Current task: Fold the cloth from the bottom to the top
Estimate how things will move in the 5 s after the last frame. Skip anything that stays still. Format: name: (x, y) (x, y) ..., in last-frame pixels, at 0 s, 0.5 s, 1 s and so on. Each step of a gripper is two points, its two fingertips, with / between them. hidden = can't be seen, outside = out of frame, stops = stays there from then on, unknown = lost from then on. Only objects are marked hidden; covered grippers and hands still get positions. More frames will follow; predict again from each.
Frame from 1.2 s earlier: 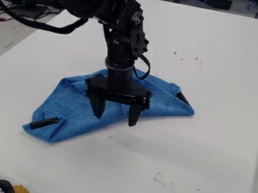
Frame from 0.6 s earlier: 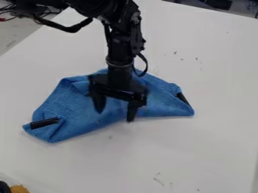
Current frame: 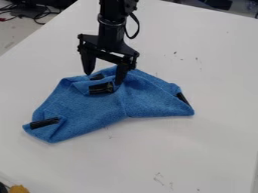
black robot gripper: (88, 75)/(118, 85) (85, 76)/(112, 86) (86, 81)/(112, 90) (93, 86)/(109, 91) (98, 89)/(105, 90) (95, 89)/(103, 91) (91, 90)/(104, 94) (89, 94)/(109, 100) (89, 95)/(110, 101) (93, 93)/(107, 96) (94, 89)/(107, 91)

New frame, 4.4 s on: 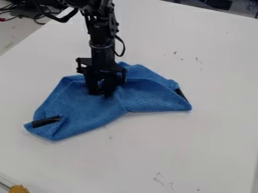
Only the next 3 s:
blue cloth with black tape: (108, 100) (108, 99) (109, 98) (111, 101) (117, 123) (120, 138) (120, 140)
black robot gripper: (93, 94)/(108, 98) (94, 90)/(107, 92) (95, 85)/(106, 87) (98, 88)/(108, 90) (107, 119)/(119, 120) (112, 145)/(126, 145) (108, 144)/(139, 145)

